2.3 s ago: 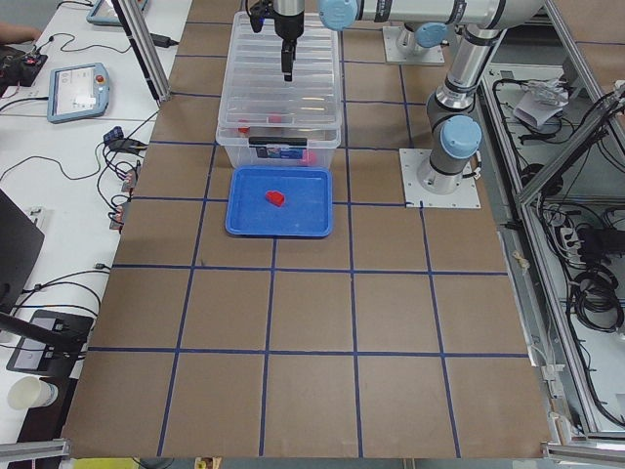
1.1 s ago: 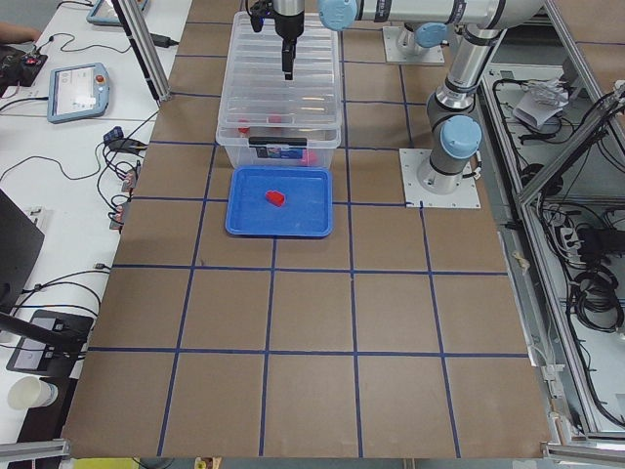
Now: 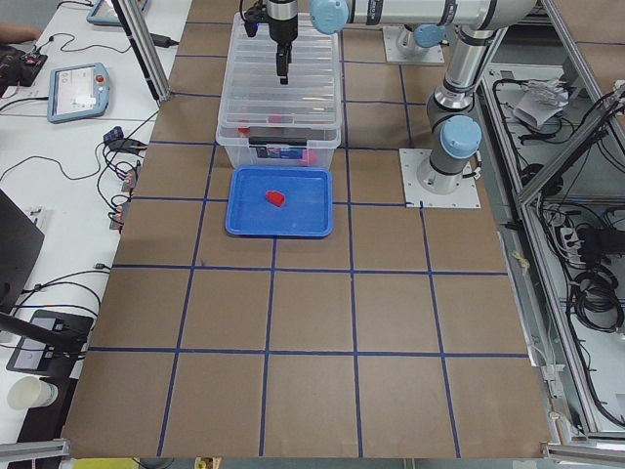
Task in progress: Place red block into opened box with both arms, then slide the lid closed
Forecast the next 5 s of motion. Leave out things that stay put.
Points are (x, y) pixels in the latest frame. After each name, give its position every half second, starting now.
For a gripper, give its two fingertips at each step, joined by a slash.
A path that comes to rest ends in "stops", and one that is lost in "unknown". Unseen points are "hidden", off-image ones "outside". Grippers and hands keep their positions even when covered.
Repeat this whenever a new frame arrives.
red block: (275, 198) (275, 198) (275, 198) (275, 198) (275, 198) (275, 198) (275, 198) (268, 196) (260, 194) (258, 167) (258, 134)
clear ribbed plastic lid: (281, 67) (282, 58) (284, 48) (284, 42) stops
robot's left gripper: (285, 84)/(288, 65) (286, 84)/(288, 65) (289, 84)/(291, 64) (288, 113)/(287, 88) (270, 177)/(272, 149) (268, 210)/(274, 184) (264, 208)/(273, 185) (275, 214)/(282, 193) (269, 205)/(272, 197) (255, 182)/(258, 173) (255, 133)/(256, 124)
robot's right gripper: (286, 19)/(287, 2) (287, 16)/outside (287, 3)/outside outside outside outside outside stops

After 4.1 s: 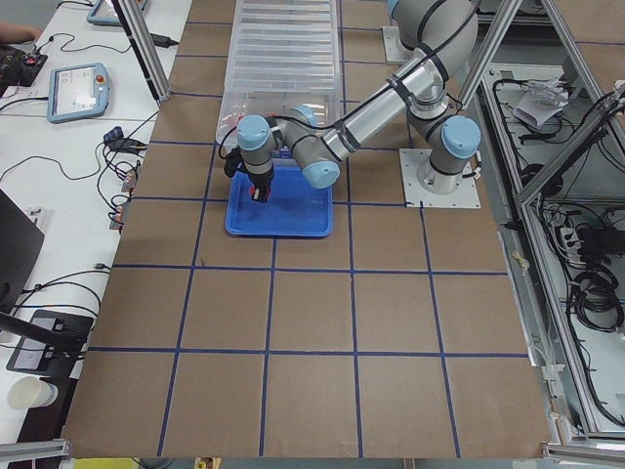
red block: (259, 193) (258, 160) (257, 127) (258, 102) (262, 113) (267, 123) (271, 134) hidden hidden hidden hidden
robot's left gripper: (266, 203)/(269, 194) (254, 174)/(257, 165) (257, 123)/(258, 114) (267, 113)/(267, 104) (272, 127)/(272, 119) (278, 131)/(278, 123) (278, 140)/(278, 133) (274, 142)/(274, 131) (263, 125)/(263, 106) (270, 94)/(271, 75) (277, 72)/(280, 53)

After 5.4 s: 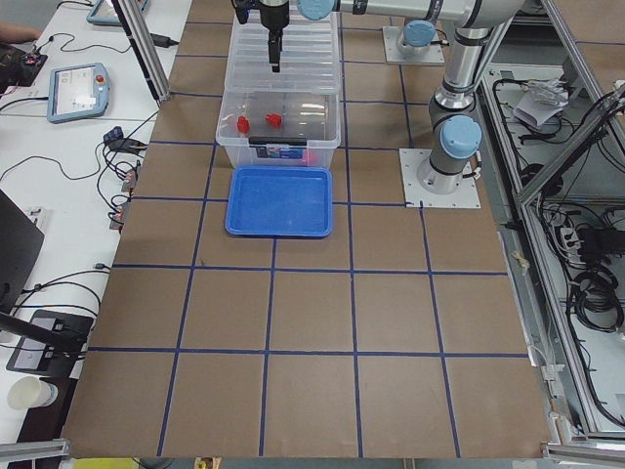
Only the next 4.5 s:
clear ribbed plastic lid: (284, 38) (284, 38) (284, 38) (284, 43) (283, 56) (281, 71) (280, 77) stops
robot's right gripper: outside outside outside outside (293, 12)/outside (291, 18)/(293, 5) (288, 5)/outside outside outside outside

